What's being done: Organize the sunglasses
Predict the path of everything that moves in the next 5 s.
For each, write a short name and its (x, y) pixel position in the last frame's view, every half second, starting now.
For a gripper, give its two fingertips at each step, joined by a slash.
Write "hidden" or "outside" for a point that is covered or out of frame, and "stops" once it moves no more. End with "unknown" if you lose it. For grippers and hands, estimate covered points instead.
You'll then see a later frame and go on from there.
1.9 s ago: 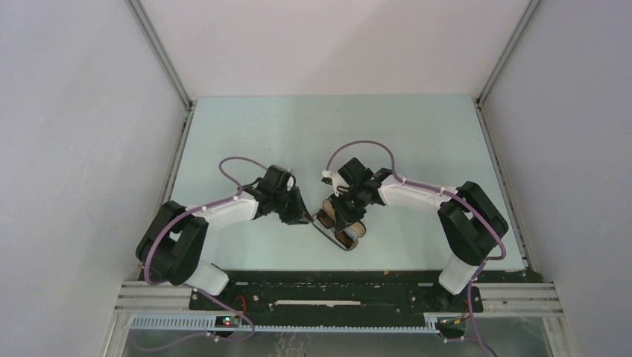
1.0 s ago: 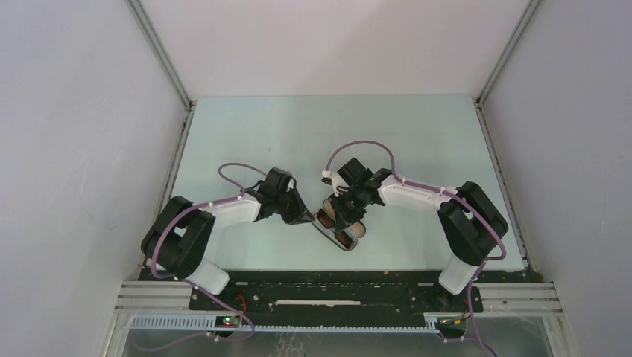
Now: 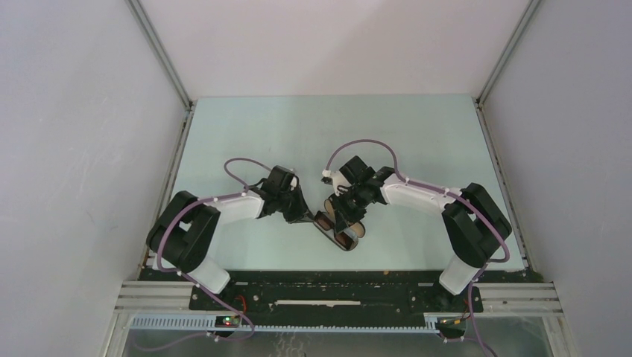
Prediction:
robot's left gripper: (314, 219)/(314, 219) (310, 214)/(312, 213) (309, 213)/(311, 213) (309, 213)/(311, 213) (310, 213)/(316, 210) (316, 219)/(324, 216) (321, 220)/(326, 218) (325, 224)/(325, 224) stops
robot's right gripper: (337, 232)/(339, 230) (337, 234)/(340, 233) (335, 237)/(344, 231) (339, 230)/(350, 222) (351, 211)/(364, 206) (354, 206)/(364, 204) (354, 206)/(363, 205) (349, 208)/(358, 206) (339, 215)/(348, 212) (338, 224)/(346, 221) (340, 223)/(343, 222)

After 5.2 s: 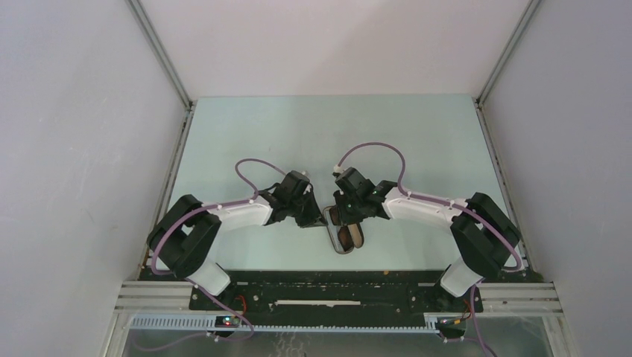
robot's left gripper: (327, 223)/(327, 223) (327, 224)/(327, 224) (327, 224)/(327, 224) (327, 224)/(327, 224) (328, 224)/(328, 224) (328, 224)/(328, 224) (328, 225)/(328, 225) (327, 225)/(327, 225) (327, 226)/(327, 226) (324, 223)/(324, 223) (307, 188)/(310, 188)
robot's right gripper: (339, 223)/(342, 223) (337, 225)/(337, 225) (336, 225)/(336, 225) (335, 226)/(335, 226) (334, 227)/(342, 227) (343, 223)/(355, 223) (359, 215)/(366, 216) (350, 215)/(352, 215) (337, 226)/(338, 226) (339, 228)/(341, 228) (373, 169)/(395, 173)

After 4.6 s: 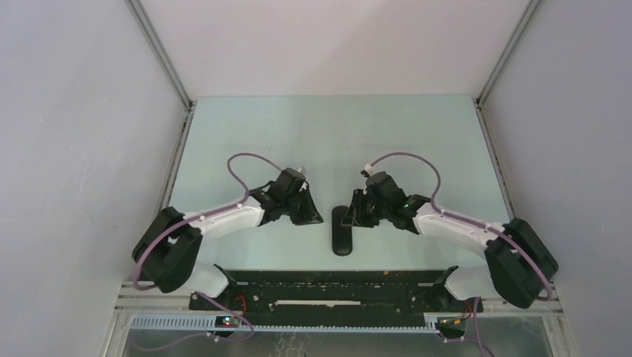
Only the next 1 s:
robot's left gripper: (321, 220)/(322, 220) (293, 177)/(298, 176) (245, 179)/(252, 177)
robot's right gripper: (343, 222)/(348, 222) (396, 156)/(422, 163) (418, 172)/(446, 183)

